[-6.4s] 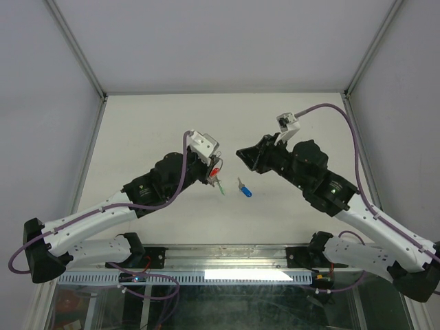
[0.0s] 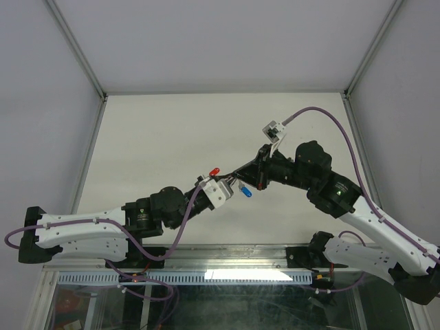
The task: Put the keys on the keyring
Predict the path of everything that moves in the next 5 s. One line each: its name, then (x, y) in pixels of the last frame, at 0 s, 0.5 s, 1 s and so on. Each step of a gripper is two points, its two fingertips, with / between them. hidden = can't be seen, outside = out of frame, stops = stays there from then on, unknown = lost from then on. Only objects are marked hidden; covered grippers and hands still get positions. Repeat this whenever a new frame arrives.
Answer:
robot's right gripper: (232, 173)/(232, 173) (233, 172)/(233, 172) (234, 172)/(234, 172) (235, 171)/(235, 171) (235, 171)/(235, 171) (238, 168)/(241, 165) (237, 168)/(239, 165) (235, 168)/(237, 167) stops

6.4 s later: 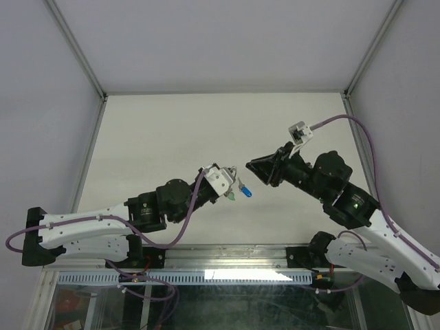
key with red tag: hidden (212, 175) (212, 175) (212, 175) (212, 176) (211, 177) (211, 177) (210, 176) (209, 173) (215, 174) (226, 172)
key with green tag: (230, 194) (210, 181) (206, 179) (206, 178) (205, 183) (200, 188) (199, 182) (201, 180) (199, 186) stops
metal keyring: (233, 173) (214, 165) (208, 165) (206, 167) (203, 169) stops
robot's left gripper: (231, 169)/(232, 170) (212, 158)/(213, 159) (208, 161)/(209, 162) (202, 158)/(203, 159) stops
robot's right gripper: (247, 163)/(250, 161) (249, 167)/(253, 167) (245, 186)/(251, 185) (226, 182)/(232, 182) (210, 178)/(214, 180) (208, 175)/(212, 176) (208, 175)/(212, 177) (208, 175)/(210, 176) (209, 175)/(209, 175) (216, 171)/(216, 171) (228, 169)/(228, 169)

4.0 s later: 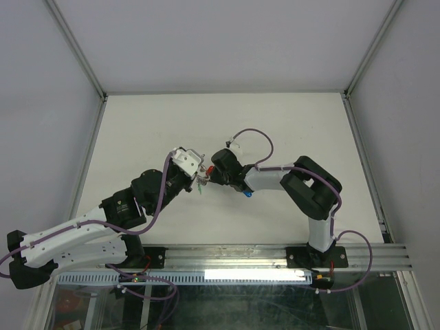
key with red tag: (209, 173) (215, 174) (225, 172) (232, 169) (226, 167) (221, 164) stops
key with green tag: (199, 186) (200, 185) (200, 184) (203, 181) (208, 182) (214, 183) (216, 181) stops
metal keyring: (202, 169) (201, 170) (203, 170) (206, 170) (213, 170) (220, 170) stops
robot's left gripper: (200, 159)/(201, 160) (200, 159)/(201, 160) (200, 159)/(201, 160) (204, 161)/(205, 162) (214, 159)/(215, 159) (217, 158)/(218, 159) stops
robot's right gripper: (209, 175)/(209, 175) (216, 171)/(216, 171) (228, 169)/(228, 169) (234, 165)/(234, 165) (227, 160)/(227, 160) (224, 161)/(224, 161) (224, 159)/(224, 159) (223, 158)/(223, 158) (223, 158)/(223, 158) stops

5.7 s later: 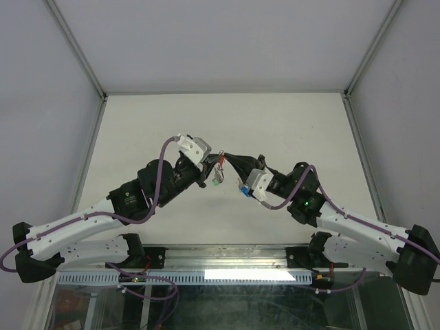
key with red tag: (221, 160) (222, 160) (223, 159) (226, 156) (229, 154) (232, 160) (235, 187) (233, 200) (225, 194) (221, 190) (221, 190)
key with green tag: (217, 179) (217, 179) (217, 179) (217, 180) (218, 181) (216, 181) (209, 179) (197, 180) stops
metal keyring: (220, 168) (221, 168) (221, 168) (222, 168) (224, 168) (221, 168) (210, 167) (200, 167) stops
robot's left gripper: (219, 156)/(220, 157) (220, 156)/(221, 157) (220, 156)/(221, 157) (220, 157)/(221, 157) (221, 157)/(222, 158) (219, 158)/(220, 159) (200, 155)/(201, 156) (196, 155)/(197, 155) stops
robot's right gripper: (223, 154)/(223, 154) (224, 152)/(224, 152) (225, 151)/(225, 151) (229, 147)/(229, 147) (232, 145)/(232, 145) (232, 145)/(232, 145) (236, 184)/(236, 184) (231, 202)/(231, 202) (217, 189)/(217, 189) (216, 187)/(218, 185) (218, 187)/(223, 185)

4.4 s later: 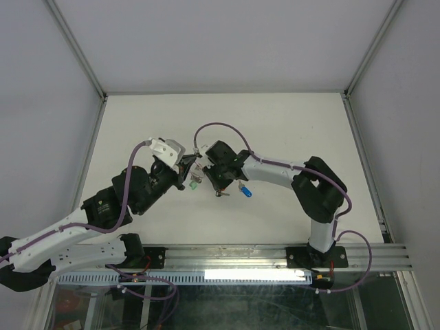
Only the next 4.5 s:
robot's right gripper: (215, 188)/(218, 186) (218, 186)/(223, 183) (220, 188)/(226, 188) (219, 189)/(225, 190) (219, 189)/(224, 190) (218, 190)/(223, 190) (219, 190)/(219, 190) (219, 183)/(219, 183) (226, 183)/(230, 183) (222, 185)/(227, 183)

